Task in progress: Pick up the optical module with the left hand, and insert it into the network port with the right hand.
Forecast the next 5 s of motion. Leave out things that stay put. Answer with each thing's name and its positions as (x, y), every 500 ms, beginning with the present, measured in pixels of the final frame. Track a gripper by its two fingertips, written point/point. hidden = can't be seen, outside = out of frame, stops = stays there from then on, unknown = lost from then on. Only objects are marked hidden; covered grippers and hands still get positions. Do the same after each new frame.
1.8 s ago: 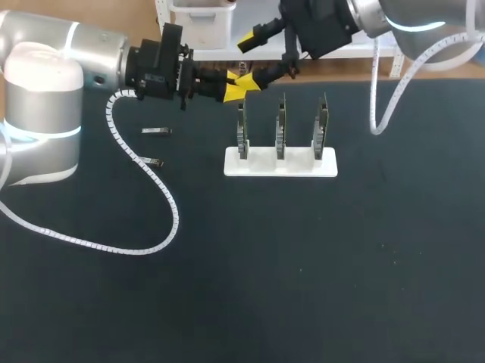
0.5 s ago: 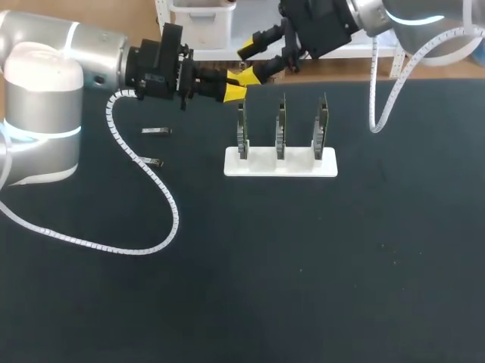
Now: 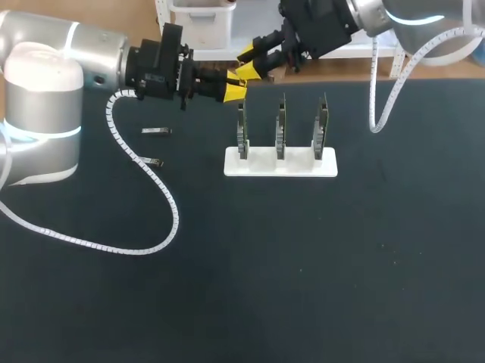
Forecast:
robot's left gripper: (245, 86)/(244, 91) (245, 86)/(244, 90) (245, 86)/(244, 90) (245, 86)/(245, 91) (245, 77)/(245, 99) (245, 73)/(244, 105) (234, 69)/(233, 103) (219, 72)/(218, 106) (214, 66)/(212, 99) stops
robot's right gripper: (239, 72)/(239, 61) (239, 69)/(239, 64) (240, 69)/(240, 64) (241, 70)/(241, 65) (242, 67)/(242, 63) (241, 66)/(241, 61) (240, 67)/(240, 62) (240, 67)/(240, 62) (240, 67)/(240, 62) (245, 51)/(244, 46) (239, 67)/(238, 64)

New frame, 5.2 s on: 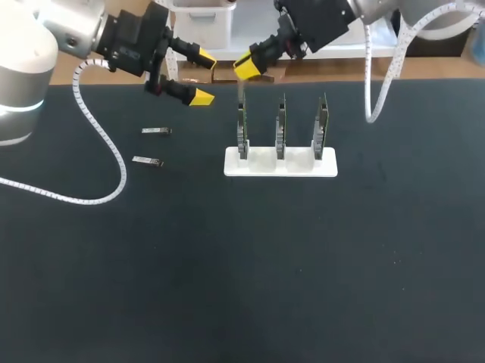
silver optical module: (241, 82) (244, 88) (246, 90) (246, 91) (246, 93) (246, 96) (251, 97) (253, 98) (251, 100) stops
robot's right gripper: (238, 72)/(237, 69) (241, 79)/(241, 75) (244, 80)/(244, 77) (244, 81)/(244, 77) (244, 81)/(244, 77) (241, 86)/(241, 82) (250, 86)/(250, 82) (250, 88)/(250, 84) (245, 92)/(244, 89) (246, 91)/(246, 88) (250, 92)/(250, 88)

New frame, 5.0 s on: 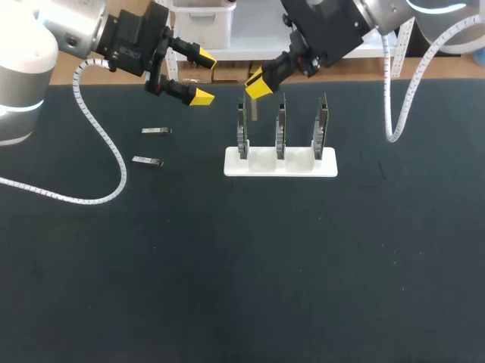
silver optical module: (254, 102) (254, 102) (252, 100) (251, 99) (253, 100) (251, 98) (249, 95) (246, 95) stops
robot's right gripper: (250, 92)/(250, 88) (250, 92)/(250, 89) (248, 90)/(248, 87) (247, 90)/(247, 86) (249, 88)/(248, 85) (248, 89)/(248, 86) (246, 86)/(245, 82) (242, 85)/(241, 82) (243, 87)/(243, 84) (242, 85)/(241, 82) (242, 83)/(241, 80)

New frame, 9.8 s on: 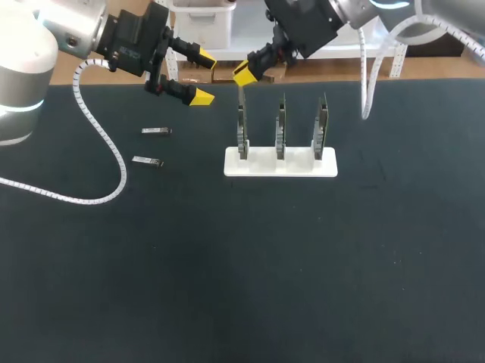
silver optical module: (241, 91) (241, 93) (240, 94) (240, 92) (239, 94) (239, 96) (239, 98) (239, 100) (239, 102) (240, 108) (240, 112)
robot's right gripper: (237, 80)/(237, 77) (237, 83)/(237, 80) (237, 85)/(237, 82) (237, 83)/(237, 80) (234, 85)/(234, 81) (233, 87)/(233, 83) (235, 88)/(235, 85) (234, 91)/(234, 87) (235, 94)/(235, 90) (233, 101)/(233, 90) (236, 97)/(237, 73)

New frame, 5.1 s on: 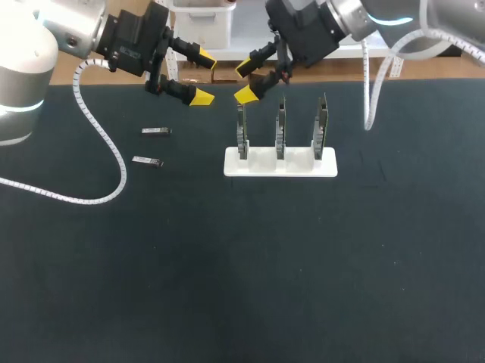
robot's right gripper: (238, 97)/(239, 73) (238, 101)/(239, 75) (237, 95)/(237, 79) (237, 87)/(237, 86) (238, 94)/(238, 94) (240, 97)/(240, 97) (239, 95)/(239, 95) (238, 97)/(238, 97) stops

